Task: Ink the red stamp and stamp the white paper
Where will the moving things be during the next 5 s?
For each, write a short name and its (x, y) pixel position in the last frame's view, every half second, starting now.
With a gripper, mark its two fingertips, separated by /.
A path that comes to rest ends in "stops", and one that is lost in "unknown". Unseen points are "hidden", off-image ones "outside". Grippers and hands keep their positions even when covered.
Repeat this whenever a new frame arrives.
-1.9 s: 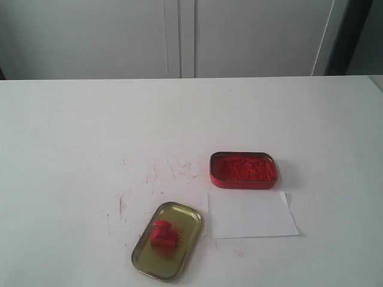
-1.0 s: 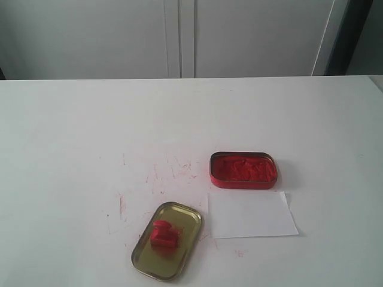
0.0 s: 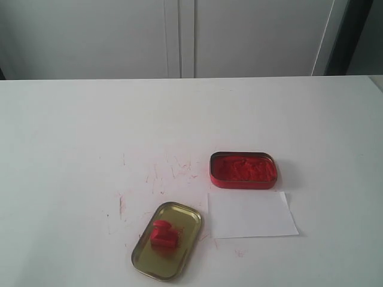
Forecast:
robot's left gripper: outside outside outside outside outside (6, 150)/(8, 151) (79, 150)/(81, 151) (132, 169)/(133, 171) (155, 192)/(156, 194) (160, 208)/(160, 211) (164, 208)/(164, 210)

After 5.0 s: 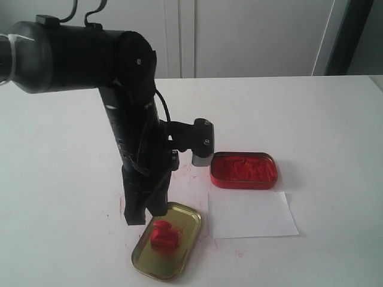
red stamp: (164, 235) (164, 235) (164, 235) (164, 235) (164, 235) (164, 233) (164, 224) (173, 200) (194, 168) (211, 153) (226, 151)
robot's left gripper: (164, 208)/(164, 210) (168, 212)/(168, 214) (168, 210)/(168, 228) (167, 213)/(167, 236) (168, 219)/(168, 242) (167, 225)/(167, 244) (166, 224)/(165, 241) (176, 191)/(176, 206) (197, 156)/(200, 170) (213, 142)/(219, 153) (221, 144)/(230, 153)

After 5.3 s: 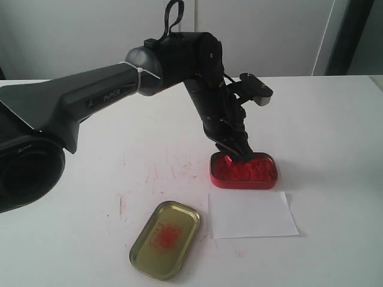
red stamp: (235, 156) (232, 159) (229, 163) (227, 165) (227, 165) (226, 164) (224, 158) (225, 152) (225, 150) (226, 148) (226, 147)
red ink tin: (244, 170) (244, 170) (244, 170) (244, 170) (244, 170) (241, 170) (239, 166) (240, 163) (240, 162) stops
robot's left gripper: (234, 149)/(244, 157) (225, 156)/(234, 164) (224, 163)/(232, 171) (223, 168)/(231, 176) (223, 168)/(231, 176) (224, 160)/(233, 168) (221, 151)/(229, 160) (223, 144)/(231, 152) (223, 143)/(232, 152) (224, 139)/(233, 147) (224, 138)/(233, 147)

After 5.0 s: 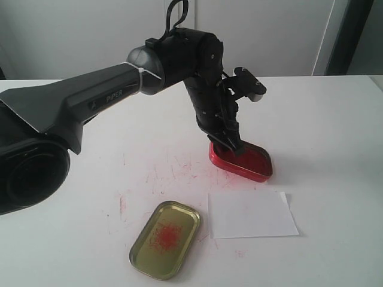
red stamp: (226, 147) (227, 150) (230, 161) (253, 178) (249, 190) (247, 197) (247, 204) (245, 207) (244, 211) stops
robot's left gripper: (224, 138)/(233, 147) (225, 142)/(234, 151) (226, 151)/(235, 160) (260, 172)/(270, 182) (247, 185)/(258, 195) (246, 195)/(256, 206) (248, 195)/(258, 205) (248, 194)/(258, 205) (244, 205)/(254, 215) (243, 209)/(253, 220) (243, 209)/(253, 220)

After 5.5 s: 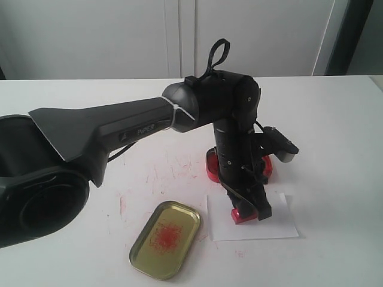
red stamp: (244, 213) (239, 191) (239, 194) (239, 197) (240, 197) (243, 188) (248, 181) (242, 173) (226, 164) (210, 155) (184, 184)
white paper: (251, 217) (245, 195) (245, 198) (245, 201) (246, 202) (249, 203) (249, 206) stops
robot's left gripper: (244, 205)/(254, 216) (240, 182)/(251, 192) (242, 195)/(254, 204) (238, 190)/(250, 198) (239, 189)/(251, 197) (243, 177)/(257, 185) (251, 175)/(265, 182) (245, 162)/(257, 164) (232, 141)/(242, 138) (207, 158)/(216, 154) (181, 187)/(190, 183)

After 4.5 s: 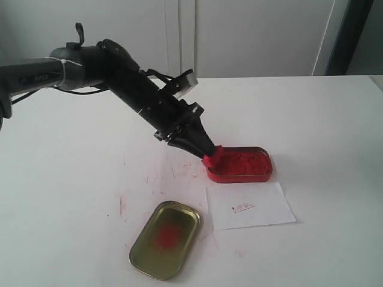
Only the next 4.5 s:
red stamp: (210, 155) (184, 184) (185, 177) (180, 177) (178, 177) stops
robot's left gripper: (207, 158)/(216, 154) (181, 187)/(190, 183) (181, 181)/(190, 177) (168, 181)/(187, 172) (146, 174)/(164, 163) (153, 173)/(155, 172) (128, 151)/(130, 151) (88, 142)/(90, 142) (50, 159)/(53, 159) (9, 173)/(12, 172)

